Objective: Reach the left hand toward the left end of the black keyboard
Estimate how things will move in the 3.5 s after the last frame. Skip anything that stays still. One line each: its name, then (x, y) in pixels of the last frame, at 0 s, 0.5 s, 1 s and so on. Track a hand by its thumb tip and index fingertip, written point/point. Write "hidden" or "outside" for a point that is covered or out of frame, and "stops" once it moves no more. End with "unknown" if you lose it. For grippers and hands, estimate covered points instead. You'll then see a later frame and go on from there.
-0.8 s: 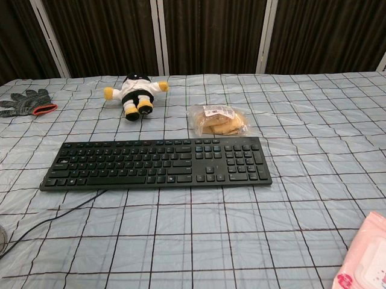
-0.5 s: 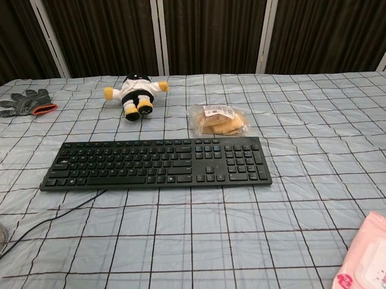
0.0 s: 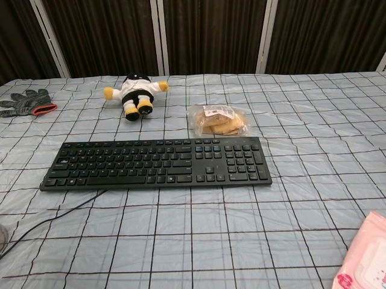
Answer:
left robot hand: outside outside outside (23, 170)/(66, 146) (39, 176)/(77, 152) (52, 181)/(86, 157) (53, 183)/(85, 158) (54, 171)/(88, 146)

